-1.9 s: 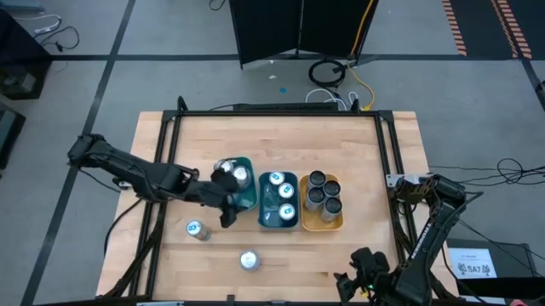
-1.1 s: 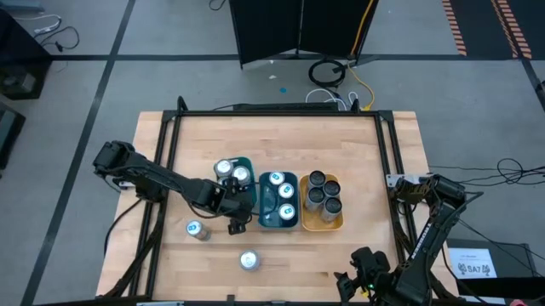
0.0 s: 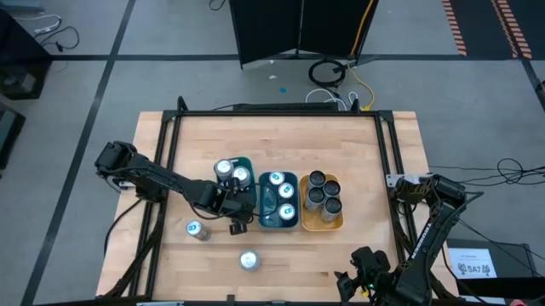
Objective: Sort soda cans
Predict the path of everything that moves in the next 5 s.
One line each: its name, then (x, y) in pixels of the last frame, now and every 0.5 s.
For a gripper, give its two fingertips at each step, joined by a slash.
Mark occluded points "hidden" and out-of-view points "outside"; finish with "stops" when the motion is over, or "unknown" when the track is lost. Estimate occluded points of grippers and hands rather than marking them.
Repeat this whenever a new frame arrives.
robot's left gripper: (246, 203)/(248, 211) (247, 204)/(248, 212) (250, 199)/(252, 208) (253, 195)/(255, 205) (253, 195)/(255, 205) (251, 196)/(252, 205) (250, 201)/(249, 211) (245, 203)/(245, 212) (243, 207)/(243, 208) (235, 212)/(235, 213) (234, 219)/(234, 220)

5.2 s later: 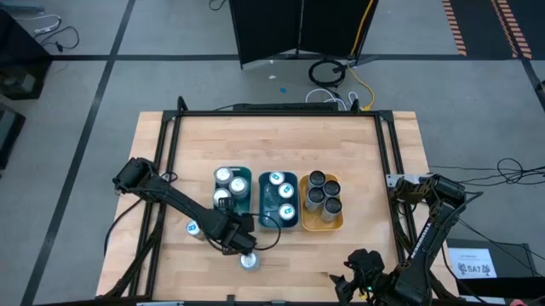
robot's left gripper: (234, 224)/(234, 225) (236, 226)/(236, 227) (235, 225)/(235, 226) (230, 221)/(230, 227) (232, 221)/(232, 226) (241, 214)/(241, 220) (241, 203)/(241, 210) (242, 192)/(241, 199) (238, 192)/(238, 198) (207, 185)/(210, 189) (195, 195)/(199, 199)
robot's right gripper: (330, 275)/(343, 264) (330, 276)/(343, 264) (330, 276)/(343, 264) (330, 276)/(343, 264) (330, 277)/(343, 264) (329, 278)/(343, 267) (329, 278)/(343, 267) (331, 284)/(344, 273) stops

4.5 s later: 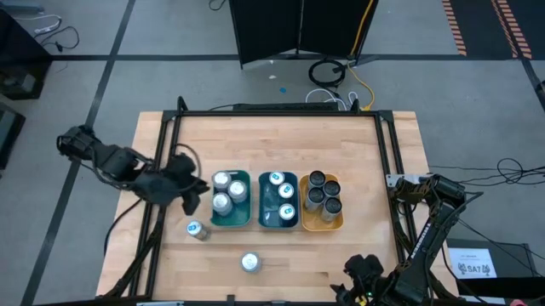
robot's left gripper: (210, 185)/(212, 189) (195, 195)/(198, 199) (192, 191)/(197, 197) (192, 192)/(201, 200) (195, 194)/(203, 201) (195, 194)/(203, 201) (195, 194)/(203, 201) (195, 194)/(203, 201) (195, 194)/(203, 201) (195, 194)/(203, 201) (193, 210)/(202, 218)

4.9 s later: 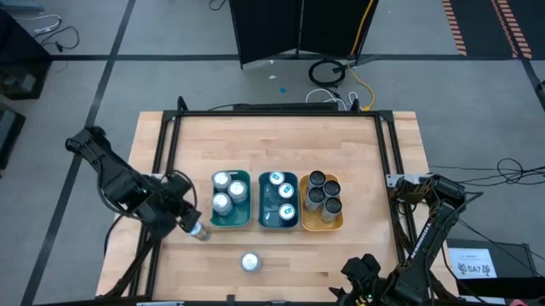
slim can with blue tab: (198, 230) (198, 230) (198, 230) (198, 230) (198, 230) (198, 230) (198, 230) (198, 230) (204, 236) (215, 227) (238, 206)
robot's left gripper: (193, 205)/(202, 213) (195, 216)/(205, 226) (192, 209)/(204, 218) (190, 206)/(204, 218) (189, 214)/(202, 227) (190, 221)/(203, 235) (188, 224)/(201, 237) (190, 225)/(200, 235) (191, 228)/(201, 238) (201, 223)/(209, 234) (231, 197)/(238, 208)

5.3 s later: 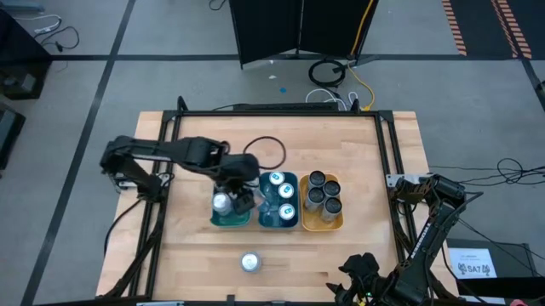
slim can with blue tab: (259, 201) (268, 201) stops
robot's left gripper: (247, 188)/(252, 200) (259, 189)/(265, 203) (263, 194)/(268, 208) (265, 194)/(270, 207) (264, 192)/(270, 208) (255, 189)/(261, 205) (236, 186)/(245, 203) (235, 219)/(245, 236) (241, 239)/(252, 255) (243, 251)/(255, 265) (246, 255)/(258, 270)
robot's right gripper: (327, 284)/(338, 269) (327, 284)/(338, 269) (326, 285)/(338, 271) (326, 285)/(338, 270) (326, 286)/(337, 271) (326, 287)/(337, 272) (326, 287)/(337, 271) (325, 293)/(334, 275) (324, 298)/(333, 279) stops

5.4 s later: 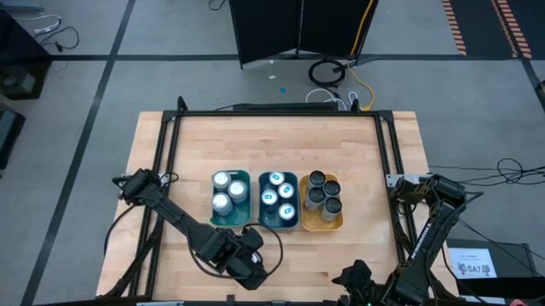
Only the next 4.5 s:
robot's left gripper: (247, 253)/(259, 267) (251, 244)/(264, 258) (247, 242)/(264, 260) (246, 241)/(262, 260) (246, 247)/(261, 266) (243, 254)/(258, 274) (242, 254)/(256, 271) (241, 253)/(254, 269) (246, 249)/(258, 267) (247, 248)/(258, 266)

